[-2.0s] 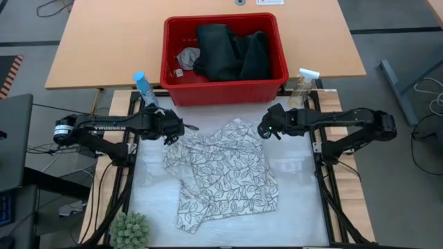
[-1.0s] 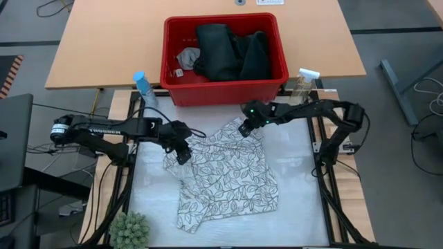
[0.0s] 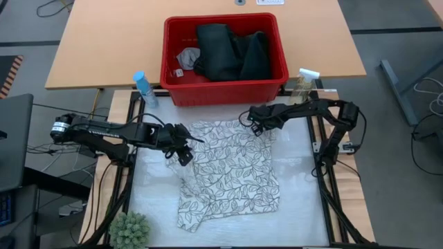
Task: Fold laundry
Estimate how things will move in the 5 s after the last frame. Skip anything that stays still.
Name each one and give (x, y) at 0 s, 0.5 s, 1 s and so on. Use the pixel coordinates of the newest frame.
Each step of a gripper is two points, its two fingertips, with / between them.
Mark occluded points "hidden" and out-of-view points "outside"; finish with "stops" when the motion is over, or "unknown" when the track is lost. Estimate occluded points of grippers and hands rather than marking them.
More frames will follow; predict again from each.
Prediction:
white leaf-patterned shirt: (224, 172) (224, 171) (224, 171) (224, 171) (224, 171) (226, 171) (232, 174) stops
robot's left gripper: (188, 143)/(192, 149) (181, 159)/(185, 163) (176, 162)/(177, 163) (173, 162)/(174, 162) (173, 163)/(173, 163) (171, 165)/(171, 165) (159, 159)/(159, 159) (163, 148)/(163, 148) (196, 172)/(196, 172) (198, 197)/(197, 204) (201, 195)/(198, 204)
robot's right gripper: (270, 122)/(270, 122) (266, 122)/(267, 121) (265, 149)/(265, 149) (270, 174)/(270, 174) (274, 181)/(274, 180) (287, 193)/(287, 192) (299, 199)/(299, 199) stops

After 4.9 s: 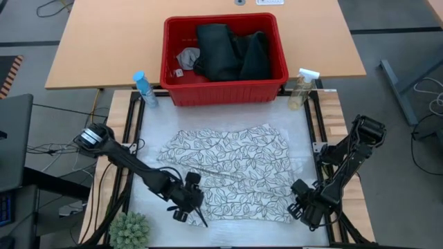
robot's left gripper: (201, 196)/(198, 205) (199, 196)/(196, 204) (199, 195)/(198, 199) (184, 197)/(184, 197) (168, 205)/(168, 205) (164, 211)/(162, 218) (190, 213)/(188, 221) (189, 214)/(187, 221) (192, 216)/(190, 222) (189, 216)/(188, 220) (179, 233)/(179, 233)

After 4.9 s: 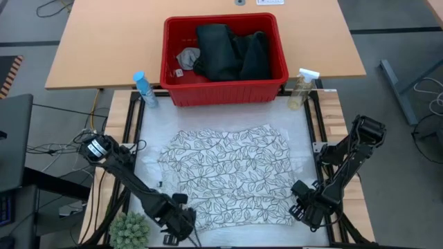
robot's left gripper: (182, 226)/(182, 226) (167, 234)/(167, 234) (166, 237)/(165, 245) (195, 190)/(197, 199) (187, 158)/(191, 162) (183, 152)/(183, 152) (176, 147)/(176, 147) (175, 148)/(175, 148) (171, 141)/(171, 141) (175, 128)/(175, 128) (192, 151)/(192, 151)
robot's right gripper: (300, 201)/(300, 201) (299, 201)/(300, 201) (299, 201)/(300, 201) (299, 202)/(299, 201) (299, 202)/(299, 202) (299, 202)/(299, 202) (299, 202)/(299, 202) (299, 201)/(299, 201) (298, 201)/(298, 201) (289, 199)/(290, 199) (281, 197)/(281, 196)

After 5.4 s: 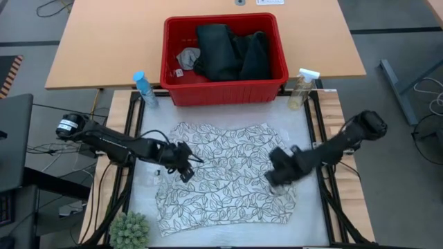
robot's left gripper: (192, 165)/(192, 165) (192, 164)/(192, 164) (192, 164)/(192, 164) (192, 164)/(192, 164) (192, 164)/(192, 164) (193, 163)/(193, 163) (195, 157)/(195, 157) (196, 134)/(198, 135) (182, 123)/(189, 125) (181, 122)/(188, 124) (183, 126)/(191, 128)
robot's right gripper: (275, 159)/(275, 159) (265, 124)/(265, 124) (265, 126)/(265, 126) (271, 125)/(271, 125) (264, 127)/(264, 127) (278, 123)/(278, 123) (279, 118)/(279, 118) (281, 123)/(285, 121) (279, 116)/(289, 113) (273, 119)/(283, 116) (273, 122)/(282, 119)

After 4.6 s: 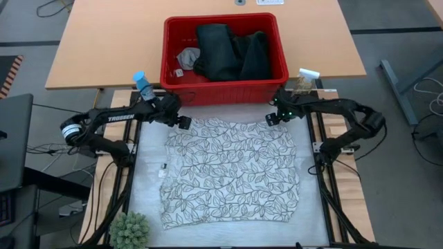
robot's left gripper: (180, 122)/(187, 124) (184, 127)/(191, 128) (186, 126)/(186, 126) (186, 126)/(187, 126) (186, 126)/(186, 126) (187, 124)/(187, 124) (188, 120)/(188, 120) (190, 119)/(190, 119) (192, 130)/(192, 130) (192, 141)/(192, 141) (190, 147)/(190, 147)
robot's right gripper: (273, 121)/(282, 118) (275, 123)/(282, 120) (279, 122)/(279, 122) (275, 122)/(282, 119) (273, 126)/(280, 122) (278, 122)/(278, 122) (281, 117)/(282, 116) (281, 120)/(282, 120) (286, 132)/(286, 132) (285, 141)/(285, 141) (287, 147)/(287, 147)

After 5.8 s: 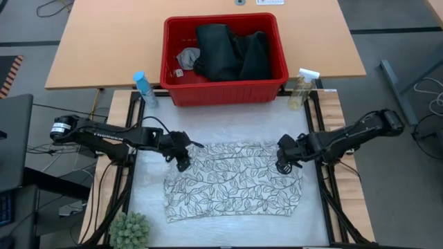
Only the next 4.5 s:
robot's left gripper: (189, 152)/(192, 157) (196, 143)/(199, 148) (197, 146)/(200, 151) (195, 145)/(198, 150) (195, 146)/(197, 151) (195, 147)/(197, 151) (194, 145)/(194, 146) (193, 146)/(196, 153) (196, 149)/(198, 154) (200, 150)/(200, 150)
robot's right gripper: (284, 155)/(285, 153) (289, 155)/(293, 149) (280, 149)/(283, 142) (279, 150)/(281, 142) (272, 152)/(275, 144) (272, 154)/(274, 147) stops

